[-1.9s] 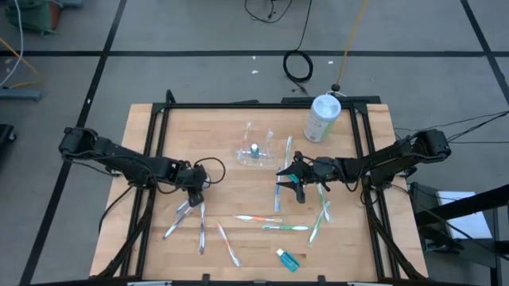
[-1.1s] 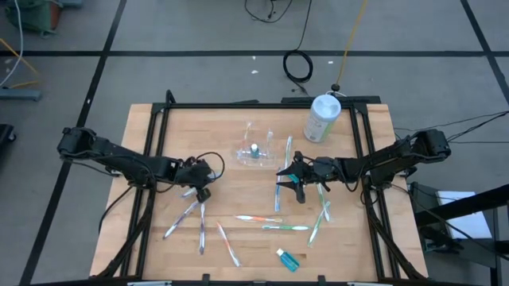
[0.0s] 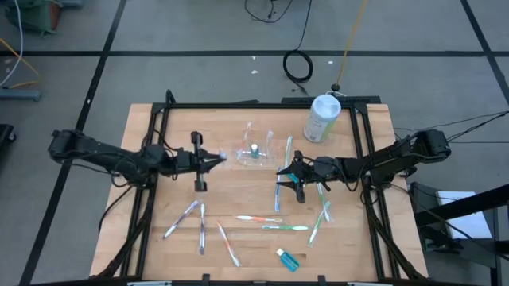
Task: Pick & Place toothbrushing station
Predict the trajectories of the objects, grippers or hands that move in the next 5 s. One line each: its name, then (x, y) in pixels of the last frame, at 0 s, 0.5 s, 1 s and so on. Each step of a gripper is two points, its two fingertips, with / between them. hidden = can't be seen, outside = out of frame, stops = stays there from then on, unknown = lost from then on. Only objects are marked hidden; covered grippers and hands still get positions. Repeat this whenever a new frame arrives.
blue and white toothbrush: (215, 160) (235, 144) (241, 141) (238, 140) stops
robot's left gripper: (227, 157)/(227, 157) (242, 138)/(242, 138) (245, 136)/(246, 137) (239, 131)/(240, 132) (238, 134)/(239, 136) (235, 132)/(240, 138) (232, 133)/(237, 140) (227, 135)/(232, 143) stops
robot's right gripper: (276, 182)/(276, 174) (276, 182)/(276, 174) (276, 182)/(276, 174) (276, 182)/(276, 174) (276, 182)/(276, 174) (276, 174)/(277, 166) (281, 161)/(284, 154) (288, 155)/(293, 150) (288, 153)/(293, 150) (280, 150)/(285, 147) (275, 154)/(281, 150)

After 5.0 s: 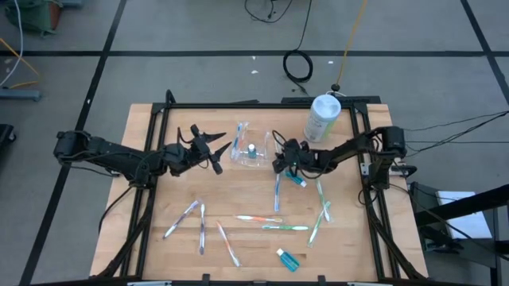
mint and white toothbrush: (280, 153) (282, 153) (273, 148) (264, 143) (257, 139) (254, 153) (256, 155) (257, 155) (258, 155) (258, 155) (259, 151)
small teal mouthwash bottle: (296, 178) (301, 178) (305, 178) (309, 179) stops
robot's left gripper: (226, 134)/(232, 142) (218, 135)/(223, 144) (214, 145)/(218, 154) stops
robot's right gripper: (275, 154)/(281, 150) (283, 154)/(284, 153) (283, 148)/(284, 148) (266, 143)/(267, 142) (258, 138)/(258, 137) (253, 141)/(254, 138) (244, 148)/(245, 147) (245, 157)/(245, 148) (247, 157)/(249, 148) (250, 155)/(251, 151) (250, 152)/(250, 152)

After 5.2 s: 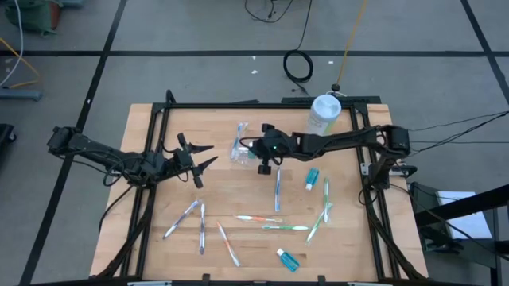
mint and white toothbrush: (259, 148) (258, 142) (257, 139) (258, 137) (265, 138) (266, 142) stops
purple and white toothbrush: (181, 219) (181, 219) (181, 219) (181, 219) (181, 219) (181, 219) (181, 219) (181, 219) (181, 219) (181, 219) (186, 210)
robot's left gripper: (214, 147)/(218, 157) (214, 147)/(218, 157) (214, 147)/(218, 157) (214, 147)/(218, 157) (215, 148)/(218, 158) (214, 148)/(218, 157) (215, 148)/(218, 158) (213, 160)/(216, 169) (193, 191)/(195, 197) (184, 202)/(187, 209) (187, 202)/(190, 209)
robot's right gripper: (249, 149)/(249, 149) (240, 138)/(240, 138) (259, 134)/(259, 134) (257, 134)/(257, 134) (266, 133)/(266, 133) (267, 142)/(267, 142) (272, 140)/(275, 138) (265, 145)/(271, 138) (269, 143)/(275, 136) stops

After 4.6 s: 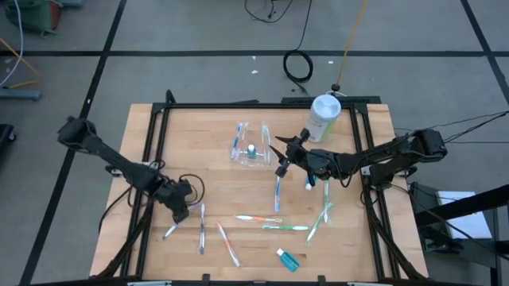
purple and white toothbrush: (181, 219) (187, 207) (192, 195) (220, 169) (230, 148) (238, 144) (241, 143) (235, 142) (232, 141) stops
robot's left gripper: (185, 204)/(188, 211) (188, 202)/(190, 207) (199, 185)/(200, 186) (226, 163)/(226, 164) (235, 140)/(235, 140) (243, 132)/(243, 133) (245, 136)/(245, 136) (237, 136)/(238, 136) (226, 132)/(227, 132) (228, 134)/(232, 138) (222, 135)/(230, 141)

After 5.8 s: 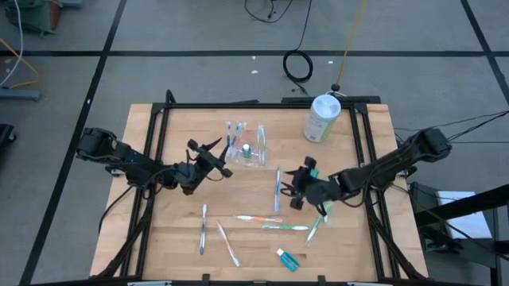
small teal mouthwash bottle: (312, 179) (311, 178) (311, 178) (311, 175) (312, 171) (313, 168) (314, 165) (315, 163) stops
robot's right gripper: (282, 183)/(285, 174) (300, 192)/(306, 187) (308, 190)/(315, 187) (306, 187)/(312, 183) (309, 178)/(316, 174) (306, 176)/(313, 173) (307, 175)/(314, 173) (315, 173)/(322, 170) (311, 169)/(318, 166) stops

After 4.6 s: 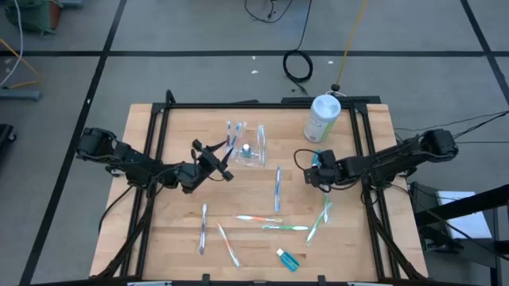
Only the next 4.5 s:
small teal mouthwash bottle: (317, 160) (317, 160) (317, 159) (319, 159) (317, 161) (314, 162) (302, 163) (274, 155) (246, 146) (242, 145)
robot's left gripper: (227, 141)/(233, 148) (227, 140)/(233, 147) (226, 139)/(233, 145) (226, 139)/(233, 145) (226, 139)/(233, 145) (226, 139)/(232, 145) (226, 139)/(232, 145) (207, 131)/(214, 137) (179, 120)/(187, 126) (192, 129)/(199, 136)
robot's right gripper: (313, 168)/(320, 166) (310, 167)/(318, 166) (310, 164)/(317, 165) (312, 164)/(318, 167) (313, 165)/(319, 168) (313, 170)/(317, 170) (302, 165)/(306, 164) (269, 158)/(272, 154) (245, 153)/(247, 148) (252, 143)/(250, 140)

